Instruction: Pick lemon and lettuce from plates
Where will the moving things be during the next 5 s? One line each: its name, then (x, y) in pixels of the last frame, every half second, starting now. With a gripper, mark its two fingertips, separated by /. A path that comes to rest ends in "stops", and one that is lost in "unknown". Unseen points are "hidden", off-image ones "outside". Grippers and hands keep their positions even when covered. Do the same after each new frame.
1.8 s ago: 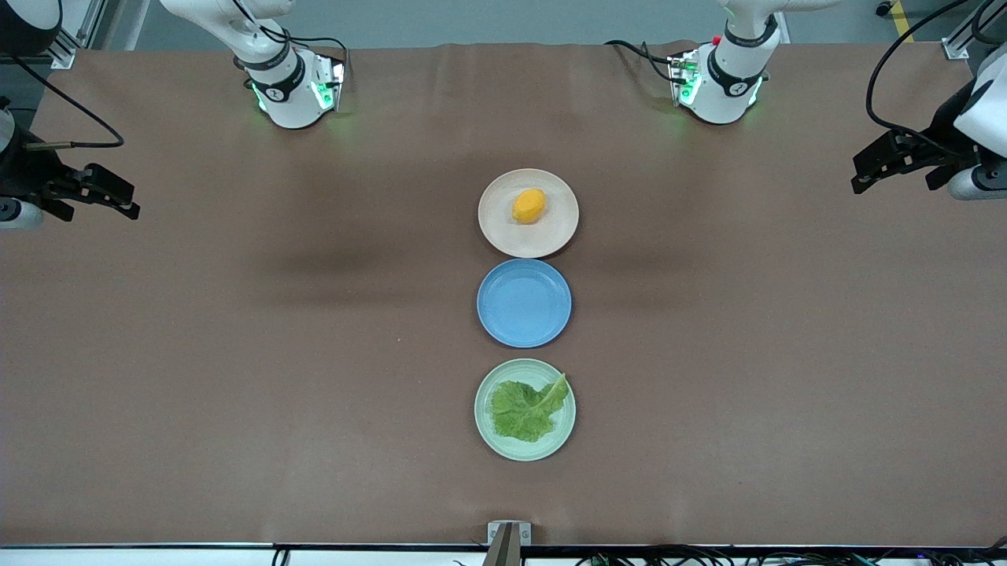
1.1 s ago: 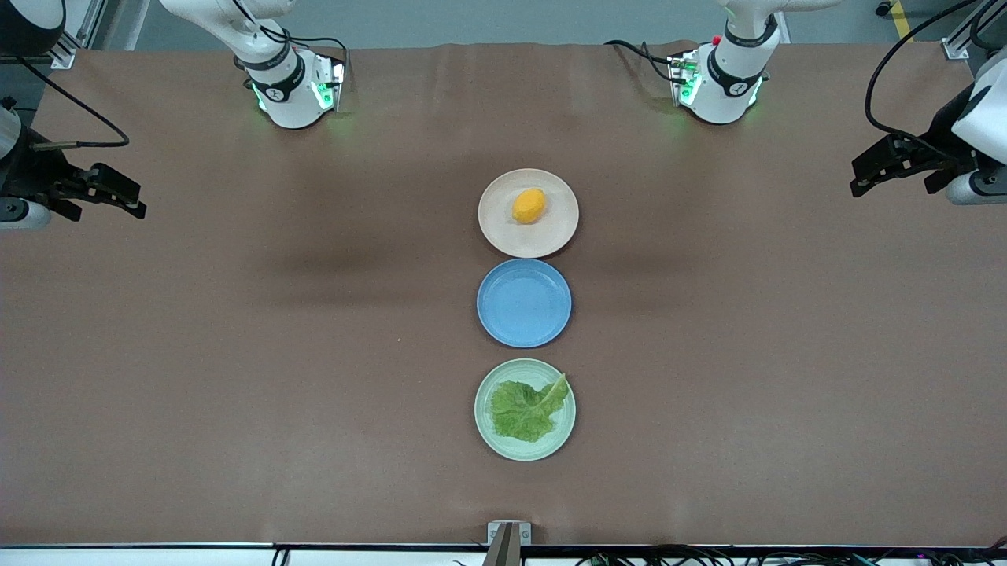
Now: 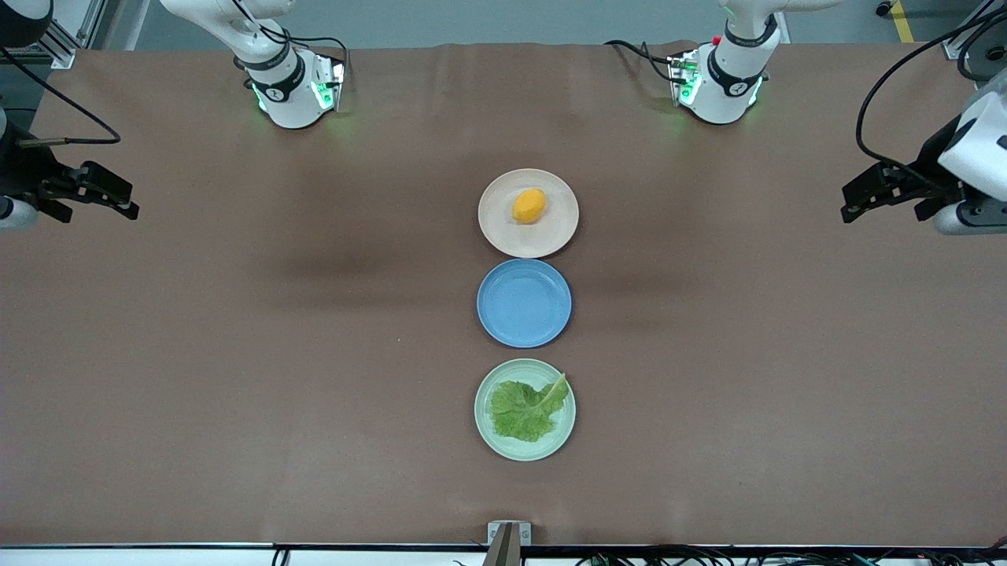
yellow lemon: (529, 206) (529, 206) (529, 206) (529, 206) (529, 206) (529, 206) (529, 206) (529, 206) (529, 206) (525, 210) (450, 267)
green lettuce leaf: (527, 409) (527, 409) (527, 409) (527, 409) (527, 409) (526, 410) (525, 411) (524, 416) (525, 426) (578, 420) (683, 405)
robot's left gripper: (846, 218)/(914, 216) (745, 279)/(805, 283) (613, 325)/(666, 335) (538, 366)/(579, 383) (540, 383)/(565, 399) (540, 386)/(563, 400) (543, 392)/(553, 398) (545, 394)/(547, 395) (545, 404)/(547, 405) (597, 395)/(599, 396) (707, 376)/(709, 377)
robot's right gripper: (73, 217)/(134, 214) (79, 220)/(139, 217) (87, 223)/(146, 221) (87, 235)/(145, 233) (131, 275)/(185, 281) (273, 262)/(316, 279) (428, 214)/(462, 235) (491, 202)/(520, 226) (512, 202)/(540, 224) (517, 202)/(535, 216) (447, 254)/(473, 264)

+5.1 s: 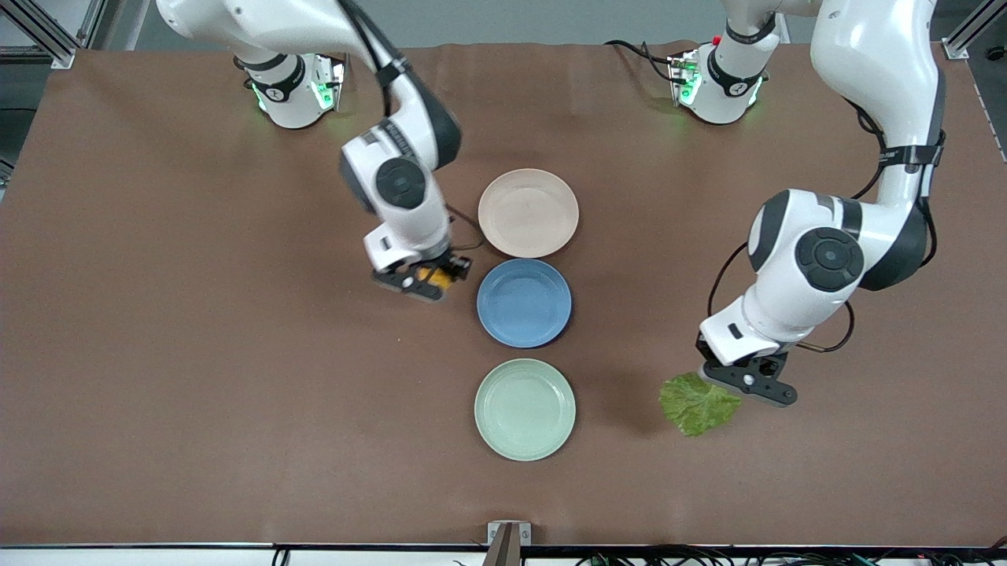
yellow lemon: (437, 277) (368, 301) (298, 325) (274, 333) (280, 331) stops
green lettuce leaf: (699, 402) (721, 395) (743, 388) (753, 385) stops
robot's left gripper: (718, 372)/(720, 373) (757, 361)/(758, 361) (768, 359)/(771, 360) (752, 359)/(784, 361) (752, 326)/(807, 321) (835, 283)/(901, 282) (851, 231)/(916, 230) (846, 210)/(912, 206) (860, 199)/(927, 193) stops
robot's right gripper: (428, 267)/(454, 275) (319, 314)/(346, 317) (264, 329)/(291, 327) (267, 326)/(293, 323) (270, 325)/(296, 322) (272, 325)/(297, 323) (268, 324)/(295, 322) (234, 331)/(277, 328) (155, 291)/(206, 290) (86, 274)/(144, 274) (88, 266)/(146, 265)

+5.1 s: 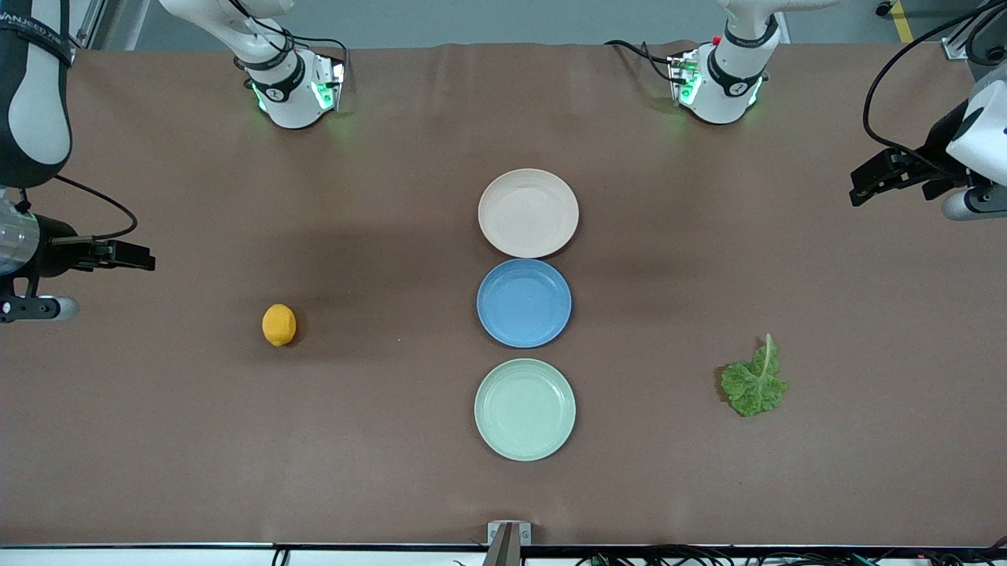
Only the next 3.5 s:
robot's left gripper: (855, 201)/(922, 195) (841, 192)/(908, 188) (833, 194)/(901, 192) stops
robot's right gripper: (93, 264)/(150, 264) (92, 251)/(148, 250) (92, 228)/(148, 227) (85, 219)/(141, 217) stops

